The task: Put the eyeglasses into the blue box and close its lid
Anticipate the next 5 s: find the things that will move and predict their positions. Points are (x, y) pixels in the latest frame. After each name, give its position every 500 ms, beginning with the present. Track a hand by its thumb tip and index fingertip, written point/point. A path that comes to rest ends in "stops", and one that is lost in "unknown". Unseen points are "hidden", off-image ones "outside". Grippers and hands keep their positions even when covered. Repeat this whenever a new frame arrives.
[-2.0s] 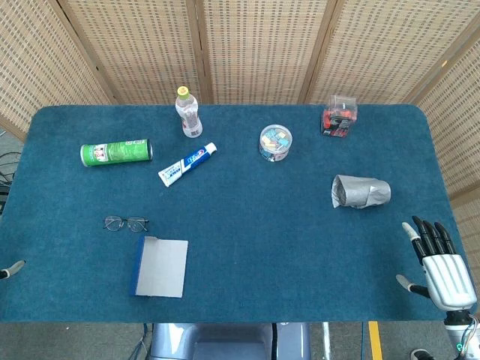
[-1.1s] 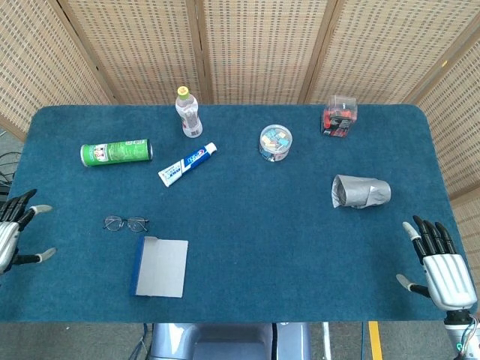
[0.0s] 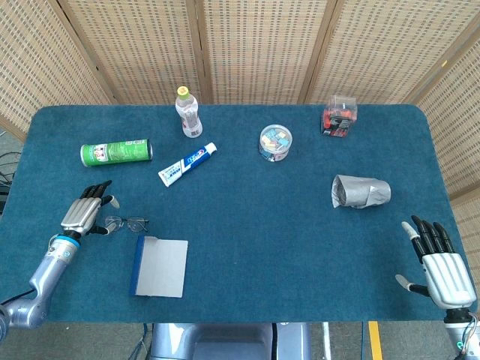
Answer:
thin-framed eyeglasses: (126, 223) (126, 223) (126, 223) (125, 222) (123, 214) (131, 214) (156, 240) (171, 265) (165, 268) (152, 267) (150, 265)
left robot hand: (115, 224)/(119, 207) (122, 223)/(126, 211) (125, 223)/(127, 216) (124, 221)/(126, 216) (119, 214)/(120, 210) (126, 214)/(127, 210) (156, 235)/(160, 232) (169, 260)/(174, 260) (163, 265)/(169, 266) (151, 267)/(157, 267) (149, 265)/(155, 264)

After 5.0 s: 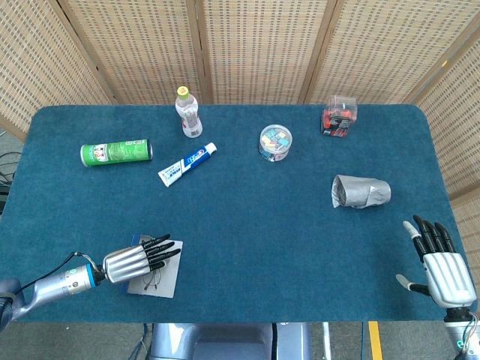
blue box with grey-lined lid: (153, 266) (151, 266) (151, 266) (151, 266) (151, 266) (151, 266) (151, 266) (151, 266) (152, 268) (156, 273) (158, 275)
left robot hand: (149, 265)/(155, 264) (145, 268)/(178, 256) (156, 271)/(194, 248) (167, 273)/(205, 243) (170, 260)/(196, 229) (153, 240)/(175, 215) (134, 237)/(153, 213) (118, 239)/(137, 213) (129, 243)/(148, 218) (145, 246)/(165, 220) (162, 254)/(182, 226)

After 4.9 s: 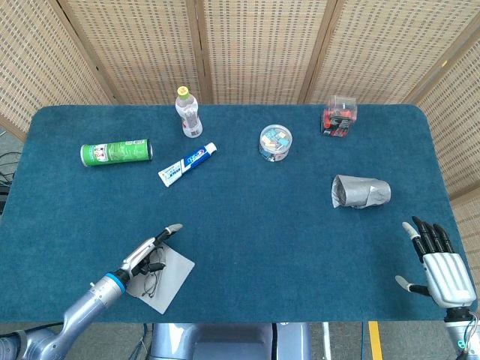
thin-framed eyeglasses: (153, 272) (153, 272) (153, 272) (153, 272) (151, 271) (137, 261) (138, 252) stops
blue box with grey-lined lid: (158, 275) (158, 275) (158, 275) (158, 275) (155, 274) (137, 267) (136, 257) stops
left robot hand: (160, 250)/(182, 226) (171, 266)/(181, 226) (148, 295)/(171, 252) (145, 302)/(169, 259) (138, 292)/(155, 246) (115, 258)/(125, 210) (120, 233)/(125, 186) (120, 260)/(130, 211) (125, 278)/(137, 246) (126, 270)/(136, 240) (127, 257)/(134, 229)

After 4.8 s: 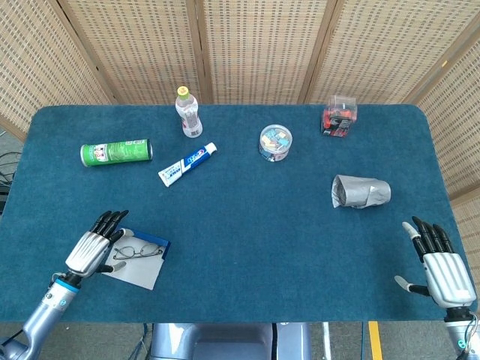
thin-framed eyeglasses: (138, 252) (141, 248) (142, 247) (142, 247) (142, 247) (142, 247) (142, 247) (142, 247) (143, 242) (146, 239) (146, 239)
blue box with grey-lined lid: (136, 257) (136, 257) (136, 257) (136, 257) (136, 257) (136, 257) (136, 257) (136, 257) (137, 252) (139, 247) (143, 241)
left robot hand: (125, 263)/(133, 234) (129, 249)/(136, 220) (124, 261)/(132, 233) (116, 278)/(128, 252) (119, 280)/(131, 259) (121, 283)/(133, 263) (123, 281)/(134, 262) (121, 281)/(132, 263) (119, 275)/(132, 262) (120, 269)/(133, 257) (124, 256)/(136, 247)

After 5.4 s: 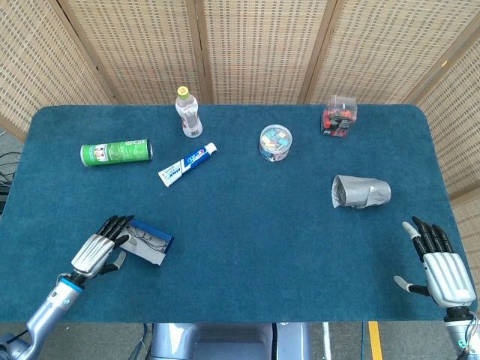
thin-framed eyeglasses: (146, 239) (139, 254) (131, 260) (120, 265) hidden hidden hidden hidden hidden hidden hidden
blue box with grey-lined lid: (143, 241) (138, 253) (130, 259) (120, 265) (123, 264) (125, 262) stops
left robot hand: (124, 252)/(136, 244) (123, 255)/(128, 248) (113, 259)/(119, 252) (104, 263)/(111, 257) (116, 257)/(122, 254) (119, 251)/(127, 245) (118, 250)/(131, 216) (105, 280)/(133, 238) (114, 276)/(141, 241) (116, 272)/(133, 249) (114, 269)/(136, 237)

